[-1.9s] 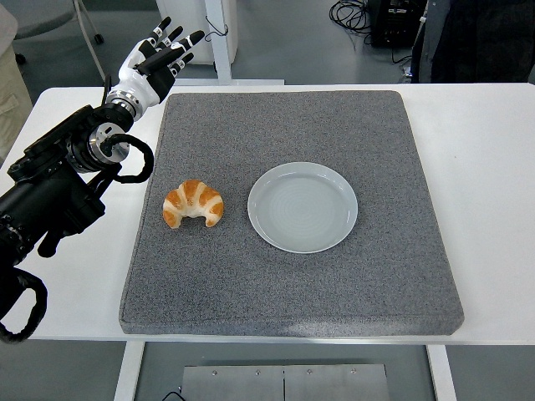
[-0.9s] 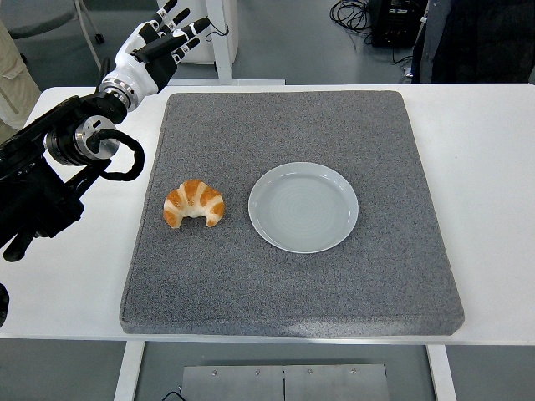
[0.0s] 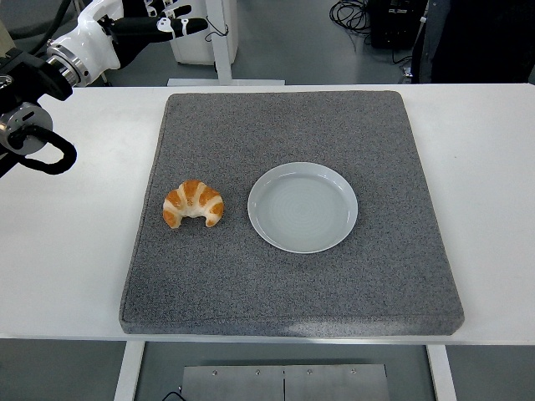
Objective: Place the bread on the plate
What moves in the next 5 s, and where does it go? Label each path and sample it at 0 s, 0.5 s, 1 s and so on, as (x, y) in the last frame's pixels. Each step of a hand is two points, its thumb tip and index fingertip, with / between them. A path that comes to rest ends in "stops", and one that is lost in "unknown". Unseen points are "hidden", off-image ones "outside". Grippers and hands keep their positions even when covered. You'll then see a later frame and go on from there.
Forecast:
croissant: (193, 203) (193, 203) (193, 203) (193, 203) (193, 203) (193, 203) (193, 202) (195, 199) (196, 186) (193, 145) (196, 103)
black and white robot hand: (206, 24)/(186, 0) (205, 85)/(202, 13) (191, 139)/(209, 47) (188, 186)/(218, 105) (188, 213)/(220, 142) (183, 221)/(209, 154) (192, 220)/(215, 171) (200, 213)/(220, 187) (202, 199)/(222, 174) (199, 160)/(219, 135) (201, 119)/(224, 92)

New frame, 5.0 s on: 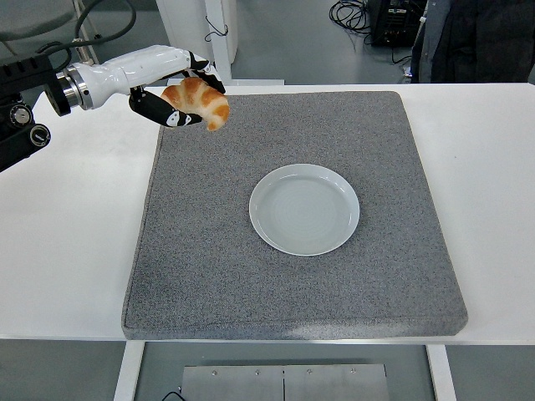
croissant: (196, 103) (224, 79) (276, 91) (319, 127) (331, 163) (323, 190) (312, 202) (306, 207) (302, 206) stops
black and white robot hand: (201, 119)/(224, 92) (230, 96)/(256, 69) (279, 108)/(310, 84) (320, 143)/(352, 123) (331, 177)/(362, 161) (322, 202)/(352, 188) (313, 214)/(341, 200) (308, 221)/(336, 204) (296, 223)/(344, 173) (289, 199)/(344, 140) (272, 134)/(307, 54)

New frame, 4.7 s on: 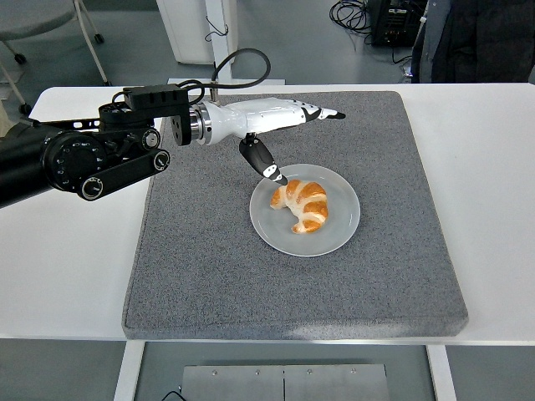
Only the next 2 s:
black and white robot hand: (287, 183)/(340, 117) (265, 111)/(292, 25) (243, 67)/(223, 12) (203, 43)/(176, 0) (197, 46)/(162, 6)

